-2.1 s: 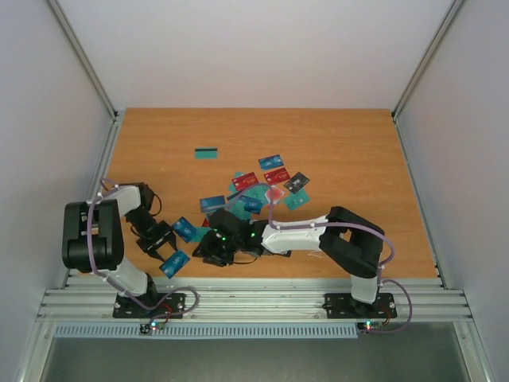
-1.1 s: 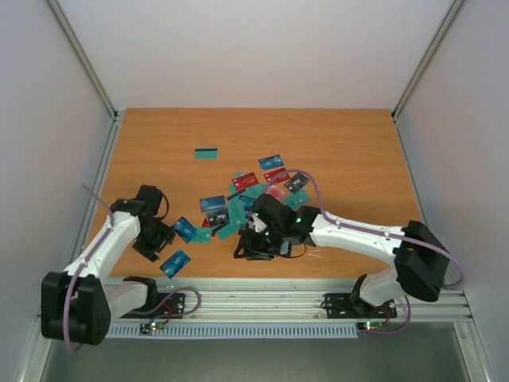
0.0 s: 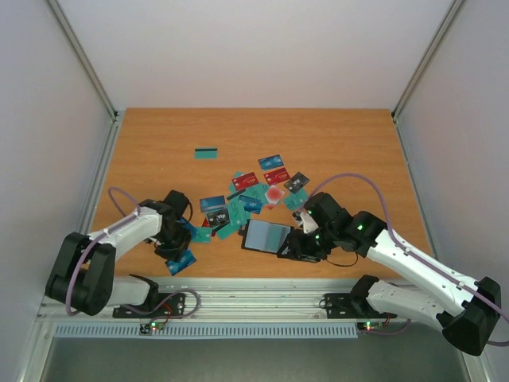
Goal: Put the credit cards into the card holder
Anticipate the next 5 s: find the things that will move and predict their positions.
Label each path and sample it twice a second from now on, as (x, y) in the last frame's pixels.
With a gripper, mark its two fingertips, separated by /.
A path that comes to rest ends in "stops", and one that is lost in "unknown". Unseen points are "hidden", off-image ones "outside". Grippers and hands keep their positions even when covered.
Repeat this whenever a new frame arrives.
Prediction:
blue VIP credit card: (181, 262) (211, 261) (239, 266) (244, 266) stops
robot's left gripper: (180, 263)/(187, 252) (208, 266)/(215, 254) (248, 270)/(256, 259) (247, 267)/(255, 255) (226, 243)/(237, 235) (221, 256)/(228, 254) (225, 264)/(232, 263) (226, 271)/(233, 269) (224, 255)/(232, 255) (221, 258)/(228, 259) (224, 261)/(231, 262)
robot's right gripper: (280, 259)/(289, 255) (279, 262)/(288, 259) (283, 263)/(292, 260) (286, 262)/(296, 260) (277, 258)/(288, 258) (276, 265)/(288, 264) (272, 270)/(286, 268) (262, 277)/(275, 275) (261, 276)/(274, 274) (265, 274)/(278, 273) (265, 274)/(279, 272)

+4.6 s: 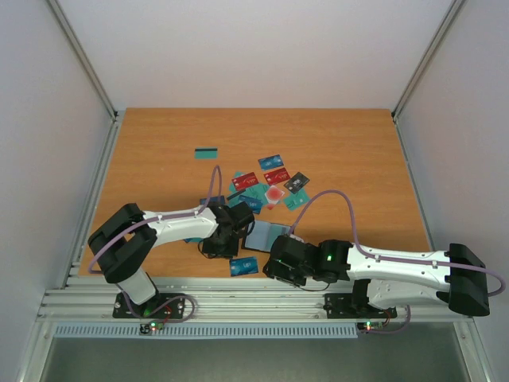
blue VIP credit card: (243, 266) (246, 267) (248, 270) (248, 269) (248, 269) (249, 268) (250, 266) (252, 264) (253, 254) (251, 227) (248, 214)
robot's left gripper: (221, 259)/(228, 259) (225, 263)/(232, 264) (230, 268)/(237, 269) (230, 267)/(238, 269) (232, 268)/(239, 270) (233, 269)/(240, 272) (235, 272)/(242, 274) (237, 273)/(244, 274) (223, 240)/(233, 242) (226, 214)/(236, 214) (241, 207)/(241, 207)
robot's right gripper: (265, 274)/(279, 273) (265, 274)/(279, 273) (259, 280)/(273, 280) (245, 285)/(260, 286) (238, 282)/(252, 284) (238, 280)/(249, 283) (241, 280)/(245, 281) (245, 279)/(245, 279) (253, 267)/(253, 267) (255, 234)/(255, 234) (254, 234)/(254, 234)

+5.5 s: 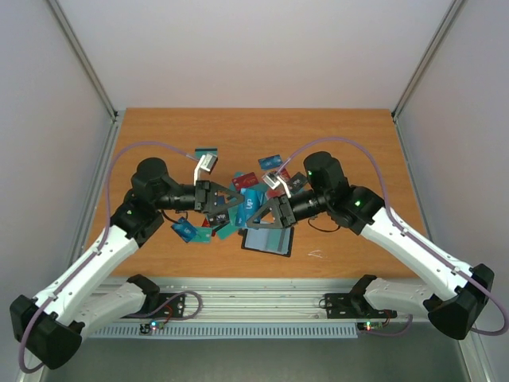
blue VIP credit card: (249, 208) (247, 195) (250, 199) (254, 204) (277, 238) (277, 239) (275, 237) (275, 238) (274, 238) (273, 236) (271, 234)
robot's left gripper: (243, 201)/(243, 201) (239, 189)/(239, 189) (239, 189)/(239, 189) (240, 192)/(243, 188) (242, 220)/(247, 219) (247, 227)/(251, 227) (248, 229)/(252, 229) (245, 231)/(248, 231) stops
robot's right gripper: (251, 230)/(252, 222) (257, 209)/(258, 205) (253, 198)/(253, 197) (259, 204)/(259, 204) (285, 242)/(285, 242) (275, 241)/(275, 241) (274, 235)/(274, 235) (276, 236)/(276, 236) (276, 236)/(276, 236) (274, 236)/(274, 236) (273, 233)/(273, 233)

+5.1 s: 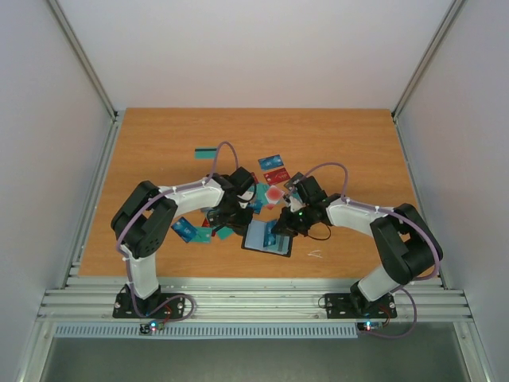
blue VIP credit card: (270, 233) (269, 232) (268, 232) (268, 235) (264, 235) (262, 235) stops
robot's right gripper: (272, 232)/(272, 232) (270, 231)/(270, 231) (270, 232)/(270, 232) (271, 235)/(271, 235) (267, 235)/(267, 235) (264, 235)/(264, 235) (261, 236)/(262, 236) (262, 238)/(269, 239) (257, 243)/(267, 242) (258, 245)/(268, 244) (265, 240)/(277, 237)

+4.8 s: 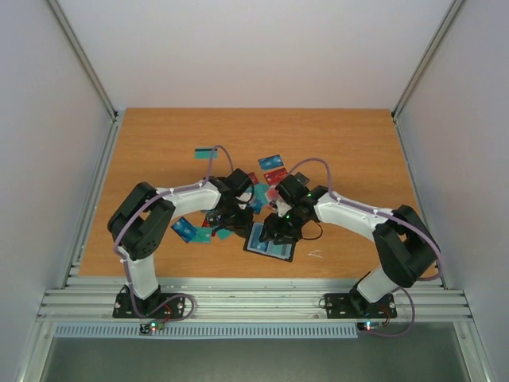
robot's left gripper: (249, 233)/(252, 233) (237, 223)/(249, 225) (240, 231)/(247, 232) (247, 234)/(248, 235) (247, 235)/(248, 235) (246, 236)/(247, 236) (248, 237)/(248, 237) (247, 237)/(248, 237) (241, 233)/(250, 236) (246, 233)/(257, 237) (252, 234)/(255, 235)
robot's right gripper: (261, 244)/(272, 241) (281, 244)/(293, 242) (289, 248)/(304, 248) (285, 246)/(299, 247) (287, 246)/(301, 247) (284, 243)/(296, 244) (279, 236)/(289, 236) (288, 232)/(302, 232) (290, 240)/(305, 240) (288, 239)/(302, 240) (285, 239)/(298, 240)

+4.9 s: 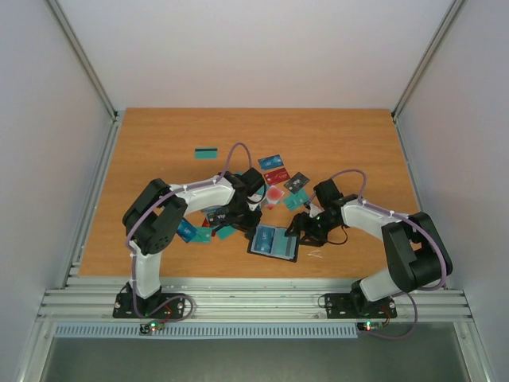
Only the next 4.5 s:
black card holder: (274, 243) (271, 240) (270, 240) (264, 240) stops
robot's left gripper: (252, 234)/(255, 235) (252, 234)/(255, 235) (253, 234)/(256, 235) (254, 235)/(257, 236) (252, 235)/(257, 236) (246, 224)/(254, 226) (244, 231)/(250, 233) (244, 234)/(249, 235) (245, 235)/(250, 236) (251, 232)/(255, 233)
robot's right gripper: (285, 239)/(298, 240) (281, 233)/(292, 234) (274, 233)/(284, 234) (263, 231)/(272, 231) (258, 232)/(267, 234) (259, 230)/(264, 231) stops

